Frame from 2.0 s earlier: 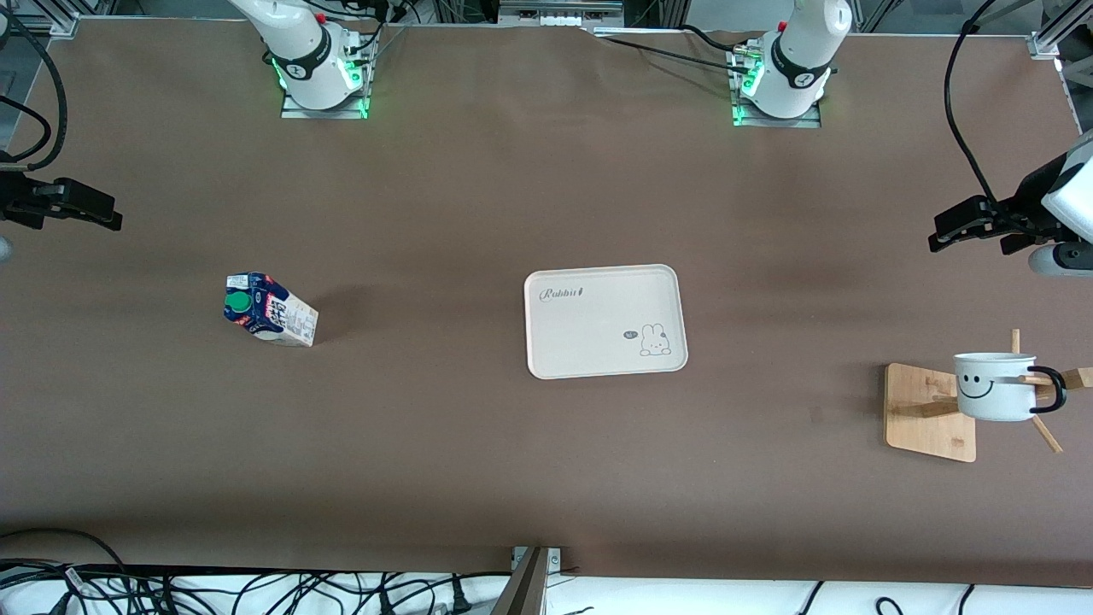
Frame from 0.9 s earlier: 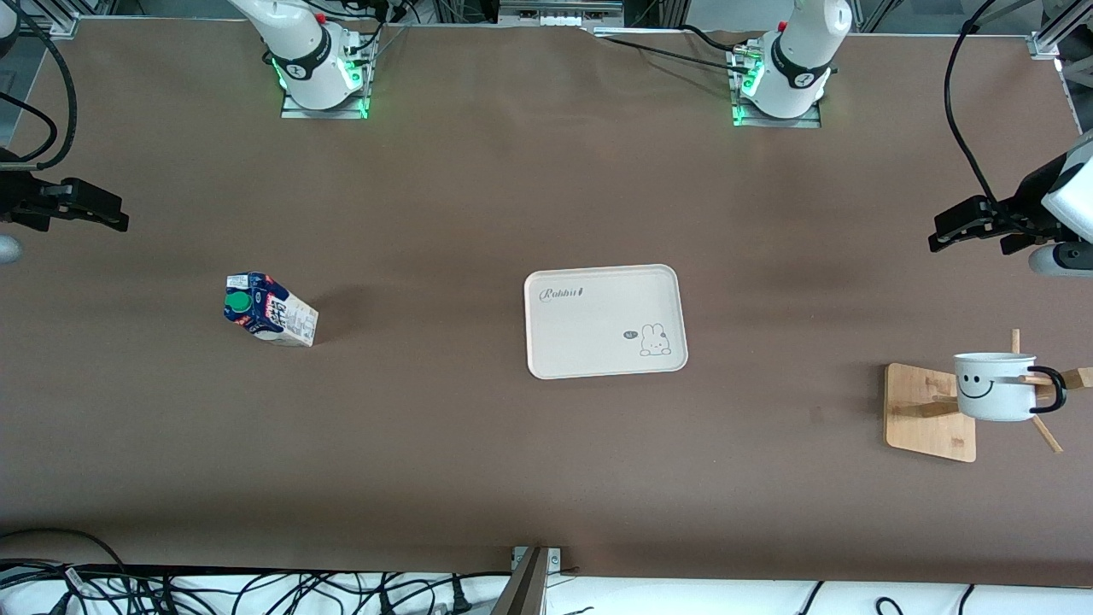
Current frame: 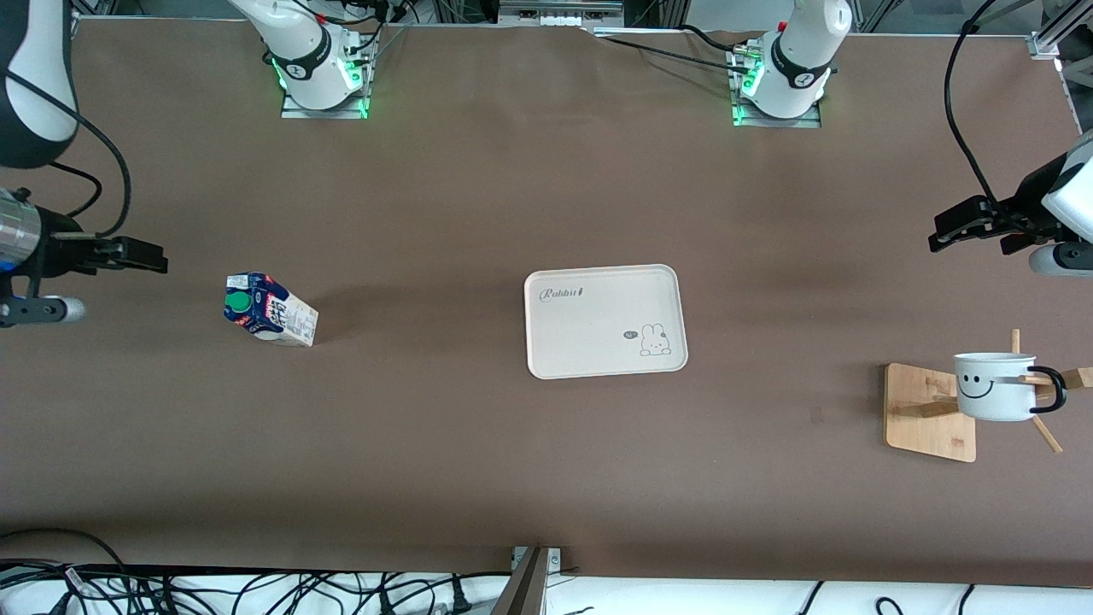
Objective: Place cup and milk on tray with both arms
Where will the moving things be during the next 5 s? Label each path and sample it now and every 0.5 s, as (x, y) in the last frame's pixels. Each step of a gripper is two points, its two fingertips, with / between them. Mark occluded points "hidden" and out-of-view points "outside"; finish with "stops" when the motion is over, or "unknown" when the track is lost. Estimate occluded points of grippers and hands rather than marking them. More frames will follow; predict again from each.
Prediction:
robot's left gripper: (933, 246)/(999, 248) (933, 246)/(1000, 248) (934, 246)/(1000, 248) (934, 246)/(1000, 248) (935, 247)/(1001, 249) (933, 249)/(999, 251) (928, 249)/(994, 252) (919, 248)/(988, 252) (942, 276)/(1014, 278) (956, 330)/(1027, 330) (934, 345)/(1001, 345)
robot's right gripper: (97, 268)/(162, 266) (168, 301)/(221, 297) (208, 324)/(258, 319) (214, 321)/(264, 316) (204, 306)/(254, 303) (206, 301)/(255, 299) (209, 298)/(258, 299) (214, 298)/(262, 300) (215, 298)/(263, 300) (217, 298)/(264, 300) (230, 298)/(263, 299)

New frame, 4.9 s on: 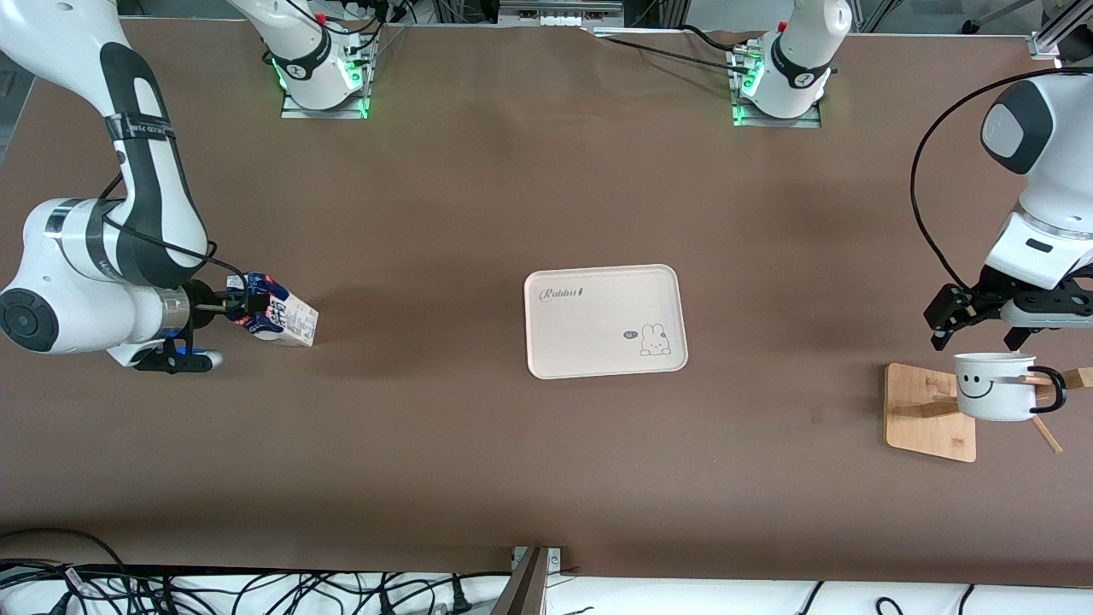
blue and white milk carton: (272, 309) (265, 313) (260, 316) (268, 304) (290, 295) (357, 292) (424, 289) (478, 286) (515, 284) (551, 282) (564, 277)
white smiley mug: (1001, 386) (1001, 386) (1001, 386) (1001, 386) (1001, 386) (1001, 386) (1001, 386) (1002, 388) (1003, 392) (1005, 395) (981, 403)
robot's left gripper: (938, 346)/(1006, 347) (910, 333)/(972, 335) (909, 345)/(971, 346) (906, 356)/(968, 357) (905, 360)/(966, 361) (924, 365)/(980, 365) (932, 371)/(967, 371) (951, 377)/(961, 377) (958, 377)/(964, 377) (958, 377)/(964, 377) (941, 378)/(947, 379)
robot's right gripper: (225, 298)/(265, 299) (232, 303)/(257, 303) (235, 304)/(253, 304) (230, 303)/(248, 303) (265, 271)/(284, 271) (358, 266)/(378, 262) (408, 250)/(428, 243) (451, 251)/(470, 241) (488, 259)/(509, 252) (541, 250)/(561, 246) (556, 239)/(576, 238)

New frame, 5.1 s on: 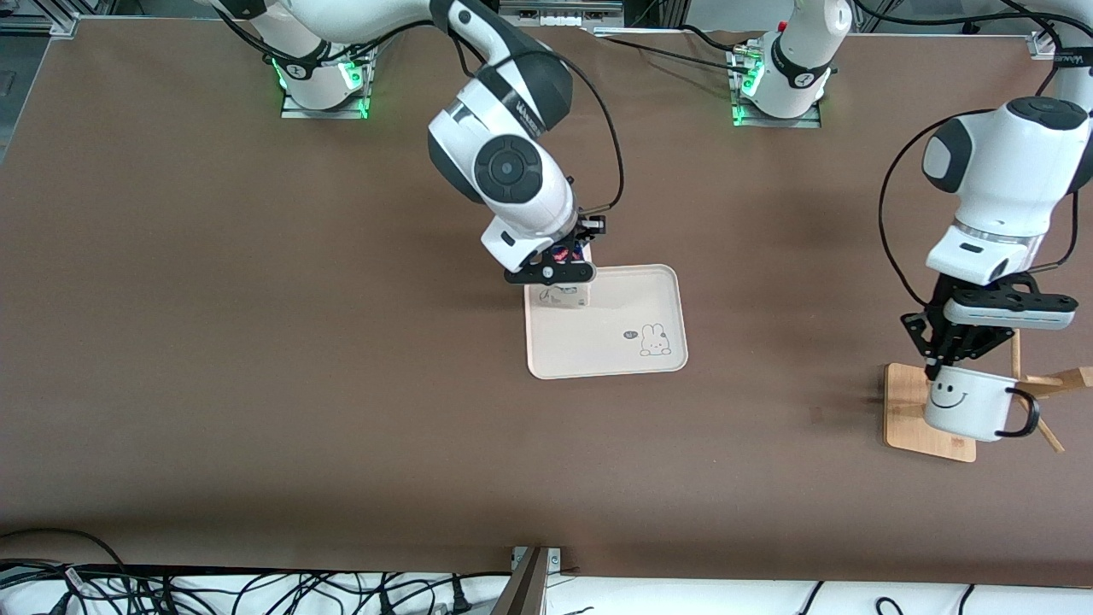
white smiley mug: (973, 405) (928, 392) (899, 363) (885, 352) (871, 340) (834, 337) (785, 336) (736, 326) (687, 316) (667, 315) (666, 317)
robot's left gripper: (932, 378)/(938, 378) (891, 364)/(897, 365) (866, 328)/(872, 330) (853, 313)/(859, 314) (841, 303)/(846, 304) (824, 303)/(829, 304) (759, 300)/(764, 302) (674, 281)/(679, 282) (639, 281)/(643, 283) (645, 297)/(648, 299) (644, 299)/(647, 300)
robot's right gripper: (560, 240)/(579, 239) (571, 245)/(590, 246) (558, 268)/(577, 270) (552, 278)/(572, 280) (548, 279)/(594, 283) (548, 278)/(596, 282) (492, 259)/(547, 263) (329, 260)/(390, 266) (172, 263)/(240, 262) (108, 259)/(179, 267) (66, 249)/(140, 260)

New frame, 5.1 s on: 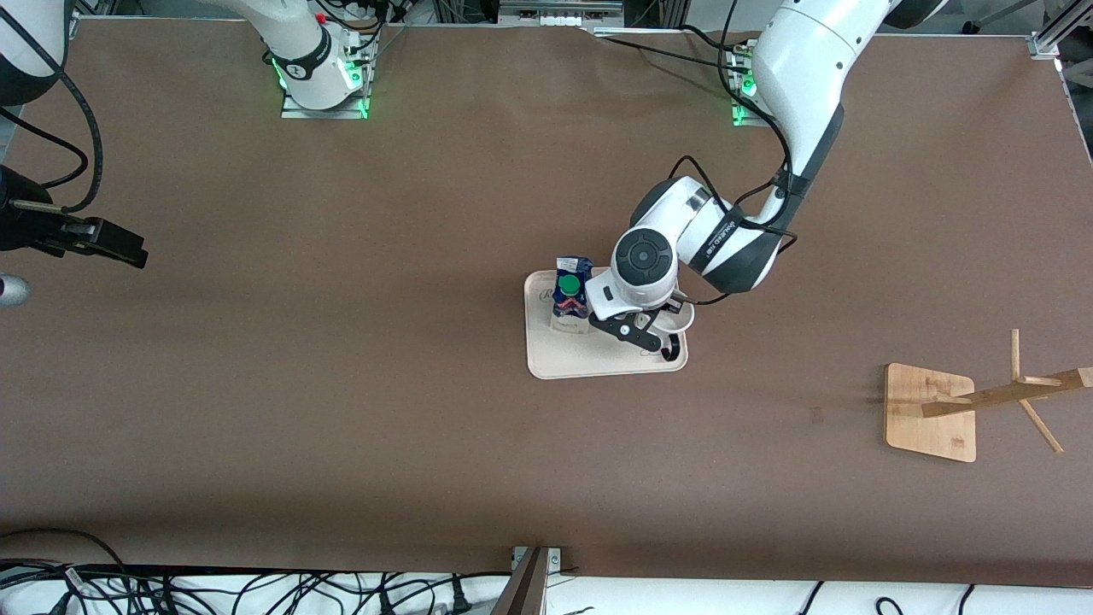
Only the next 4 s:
robot's left gripper: (643, 299)/(648, 301) (637, 300)/(658, 308) (648, 312)/(697, 327) (762, 299)/(825, 303) (886, 250)/(957, 251) (914, 242)/(981, 240) (914, 245)/(980, 244) (918, 247)/(985, 246) (922, 251)/(990, 249)
robot's right gripper: (66, 249)/(139, 260) (67, 250)/(139, 258) (20, 229)/(96, 236) (53, 244)/(121, 248) (52, 240)/(121, 244) (43, 218)/(116, 223) (45, 223)/(116, 229) (52, 214)/(123, 220) (52, 199)/(123, 205)

